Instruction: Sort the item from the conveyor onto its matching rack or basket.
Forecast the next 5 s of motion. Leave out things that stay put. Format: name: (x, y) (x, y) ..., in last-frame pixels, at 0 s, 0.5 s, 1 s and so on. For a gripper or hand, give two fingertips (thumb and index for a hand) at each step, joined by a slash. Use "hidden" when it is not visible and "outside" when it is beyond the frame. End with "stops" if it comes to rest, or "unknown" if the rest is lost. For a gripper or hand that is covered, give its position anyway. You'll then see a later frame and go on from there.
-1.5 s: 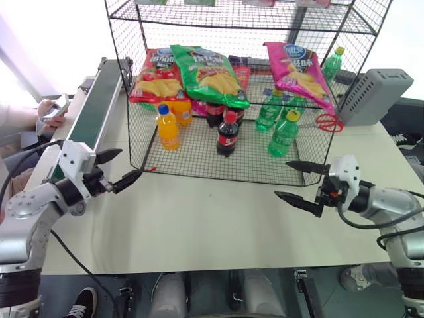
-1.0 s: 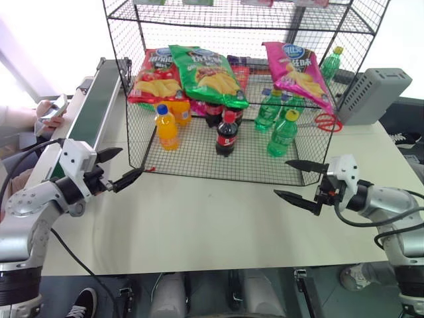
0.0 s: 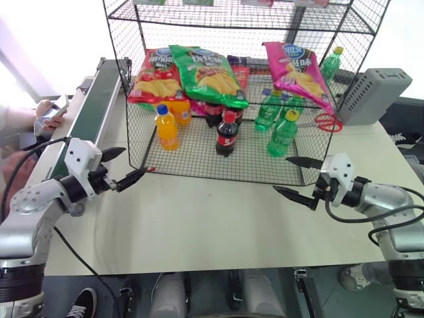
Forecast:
pink chip bag: (299, 75) (299, 76) (300, 77) (201, 77) (36, 76) (85, 72) (110, 72) (103, 83) (93, 97) (87, 114) (80, 133)
left gripper: (127, 148)/(148, 169) (126, 150)/(147, 171) (125, 153)/(146, 173) (125, 153)/(146, 173) (125, 154)/(146, 173) (127, 157)/(148, 175) (120, 160)/(141, 178) (92, 161)/(118, 181) (57, 170)/(86, 194) (26, 186)/(53, 212) (16, 197)/(45, 220)
right gripper: (285, 158)/(272, 186) (284, 158)/(272, 186) (284, 157)/(271, 186) (282, 156)/(270, 185) (280, 154)/(270, 185) (278, 156)/(267, 185) (272, 157)/(262, 185) (251, 159)/(243, 187) (227, 161)/(221, 190) (207, 160)/(204, 191) (205, 168)/(205, 199)
hand on the right: (22, 155)/(34, 156) (136, 110)/(151, 104) (250, 65)/(268, 52) (176, 48)/(195, 35) (13, 23)/(33, 12) (80, 55)/(94, 53) (108, 86)/(118, 93) (52, 144)/(57, 153) (15, 179)/(21, 186) (22, 176)/(30, 172) (23, 174)/(32, 170)

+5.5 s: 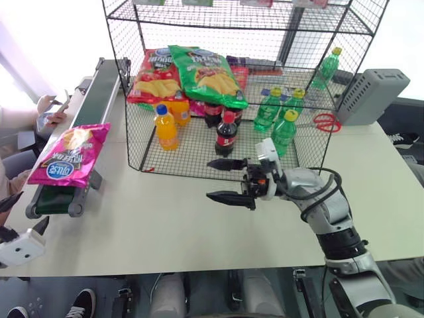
pink chip bag: (71, 156) (58, 184) (56, 189) (104, 188) (146, 185) (167, 178) (188, 171) (251, 128) (296, 91) (296, 85) (288, 74)
left gripper: (24, 191)/(49, 215) (36, 187)/(58, 212) (48, 199)/(54, 197) (97, 192)/(102, 192) (140, 184)/(144, 186) (157, 178)/(161, 180) (173, 171)/(177, 173) (172, 160)/(176, 174) (181, 150)/(187, 169) (182, 138)/(192, 160) (179, 134)/(191, 158)
right gripper: (206, 164)/(205, 194) (210, 161)/(207, 191) (211, 160)/(208, 190) (223, 169)/(224, 192) (233, 177)/(240, 193) (228, 184)/(231, 195) (223, 191)/(222, 197) (264, 162)/(262, 167) (303, 114)/(300, 118) (314, 85)/(311, 89) (307, 76)/(304, 80)

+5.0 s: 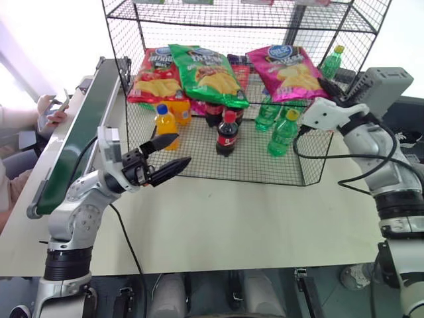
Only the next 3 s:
left gripper: (179, 134)/(191, 158) (178, 136)/(191, 159) (179, 136)/(193, 160) (178, 138)/(193, 161) (178, 140)/(193, 163) (175, 141)/(191, 164) (160, 140)/(178, 162)
right gripper: (307, 76)/(304, 80) (335, 54)/(297, 89) (319, 69)/(295, 102) (308, 73)/(289, 101) (312, 66)/(289, 100) (309, 72)/(290, 104) (307, 101)/(291, 129)

